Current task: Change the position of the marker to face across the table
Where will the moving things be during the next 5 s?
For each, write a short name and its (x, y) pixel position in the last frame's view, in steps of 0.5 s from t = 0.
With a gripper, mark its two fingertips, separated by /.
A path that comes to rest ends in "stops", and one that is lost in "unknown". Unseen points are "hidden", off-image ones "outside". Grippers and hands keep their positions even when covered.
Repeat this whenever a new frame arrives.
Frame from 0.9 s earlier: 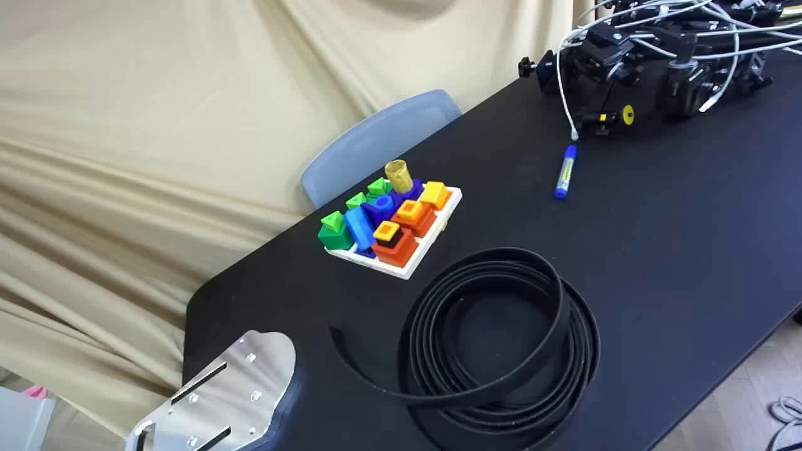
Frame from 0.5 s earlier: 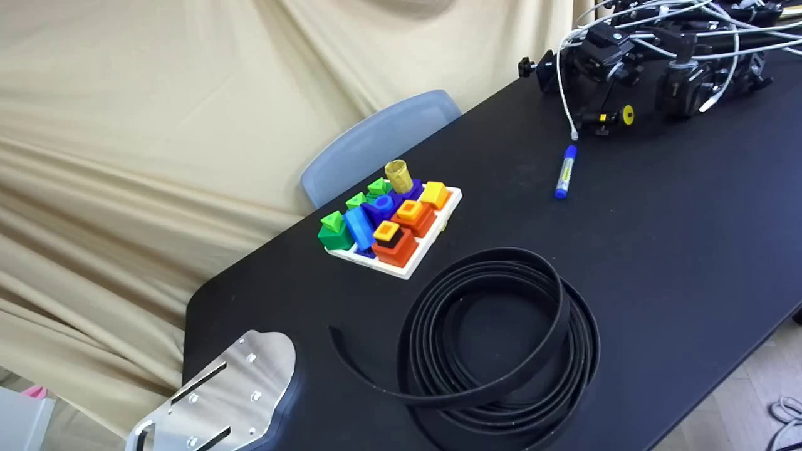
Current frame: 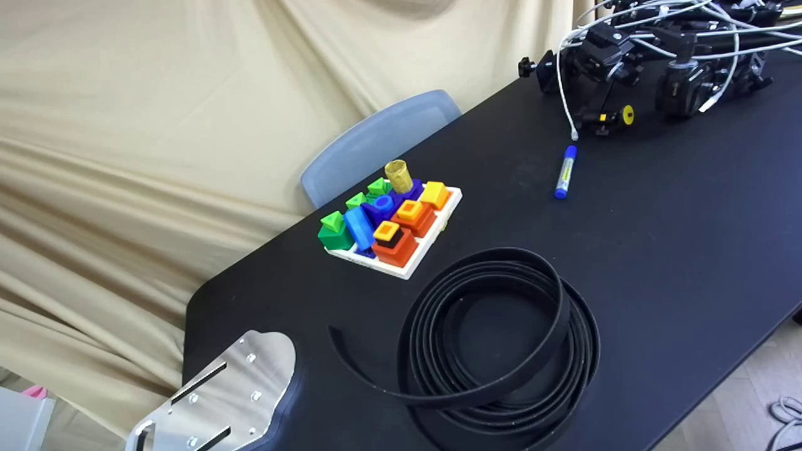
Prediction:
blue marker: (565, 172) (565, 172) (565, 172) (565, 172) (565, 172) (563, 172) (561, 172) (557, 172) (547, 175) (526, 183) (504, 196)
gripper: outside outside (636, 39)/(583, 65) (601, 84)/(545, 105) (592, 98)/(537, 115) (588, 138)/(535, 149) (581, 165)/(537, 173) (566, 176)/(549, 179) (558, 177)/(547, 181) (533, 180)/(524, 186) (504, 201)/(497, 207)

